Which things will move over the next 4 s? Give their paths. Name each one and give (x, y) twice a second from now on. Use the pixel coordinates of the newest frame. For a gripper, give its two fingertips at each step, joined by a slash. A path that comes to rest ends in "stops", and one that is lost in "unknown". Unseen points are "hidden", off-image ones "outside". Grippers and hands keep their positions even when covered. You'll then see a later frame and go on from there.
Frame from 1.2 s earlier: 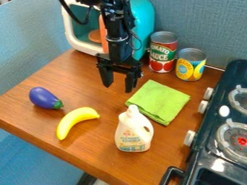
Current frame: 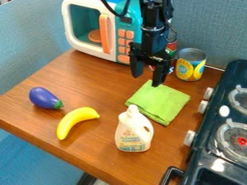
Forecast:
green folded cloth: (158, 102) (160, 102) (163, 100) (154, 95) (137, 88) (119, 84) (102, 86) (101, 90) (100, 93)
black robot gripper: (136, 77)/(155, 86) (139, 89)/(157, 99) (143, 99)/(161, 111) (134, 95)/(152, 105) (117, 89)/(134, 98) (100, 84)/(116, 93) (82, 88)/(99, 95) (81, 86)/(99, 95) (80, 86)/(99, 94)

